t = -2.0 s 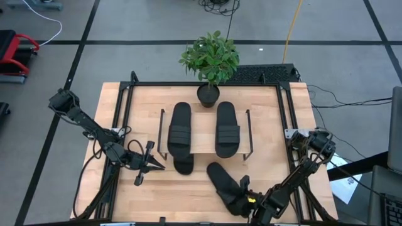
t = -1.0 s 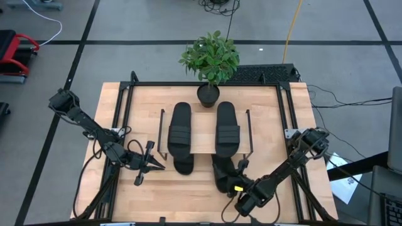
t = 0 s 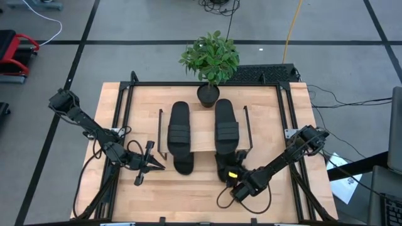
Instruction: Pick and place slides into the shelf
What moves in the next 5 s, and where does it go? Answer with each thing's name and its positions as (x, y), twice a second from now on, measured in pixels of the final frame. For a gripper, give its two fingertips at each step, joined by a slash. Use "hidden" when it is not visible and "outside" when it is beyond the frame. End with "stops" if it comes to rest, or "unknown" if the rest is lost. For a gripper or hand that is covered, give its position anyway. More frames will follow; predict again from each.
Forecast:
black slide sandal: (225, 158) (225, 159) (224, 163) (224, 163) (224, 163) (224, 163) (224, 163) (224, 158) (224, 151) stops
robot's left gripper: (165, 168)/(165, 170) (165, 168)/(165, 170) (165, 169)/(165, 170) (165, 169)/(165, 170) (165, 169)/(165, 170) (165, 169)/(165, 170) (165, 169)/(165, 170) (165, 169)/(165, 170) (165, 169)/(165, 170) (165, 169)/(164, 170) (158, 156)/(158, 157)
robot's right gripper: (225, 162)/(225, 161) (224, 166)/(225, 162) (221, 171)/(224, 162) (226, 175)/(229, 167) (226, 185)/(226, 185) (223, 197)/(223, 197) (221, 191)/(221, 191) (221, 184)/(221, 184) (220, 178)/(220, 178) (228, 186)/(228, 186) (254, 158)/(254, 158)

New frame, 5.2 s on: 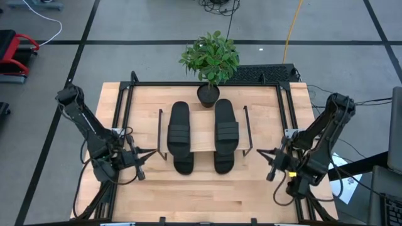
robot's left gripper: (157, 149)/(157, 150) (157, 147)/(157, 148) (152, 139)/(153, 140) (152, 136)/(152, 137) (157, 134)/(158, 134) (161, 131)/(161, 131) (166, 132)/(166, 133) stops
robot's right gripper: (257, 150)/(257, 150) (258, 142)/(258, 142) (260, 143)/(260, 143) (260, 143)/(260, 143) (263, 137)/(263, 137) (258, 135)/(258, 135) (253, 136)/(253, 136) (252, 138)/(252, 138) (254, 139)/(254, 139) (248, 147)/(248, 147) (248, 149)/(248, 149)

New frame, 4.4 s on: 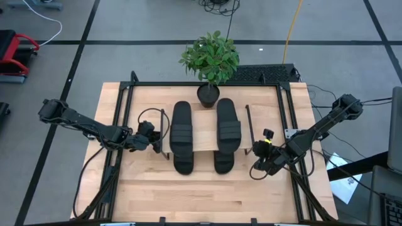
robot's left gripper: (164, 133)/(165, 134) (165, 135)/(165, 136) (165, 136)/(165, 136) (162, 135)/(163, 135) (157, 126)/(157, 126) (164, 137)/(164, 137) (156, 130)/(157, 131) (150, 134)/(150, 134) (152, 131)/(152, 131) (153, 141)/(153, 141) (155, 141)/(155, 141)
robot's right gripper: (248, 146)/(248, 146) (248, 149)/(248, 149) (250, 148)/(250, 148) (253, 149)/(253, 149) (263, 148)/(263, 148) (260, 150)/(260, 150) (268, 132)/(268, 132) (269, 136)/(269, 136) (267, 134)/(267, 134) (261, 138)/(261, 138) (257, 133)/(257, 133)

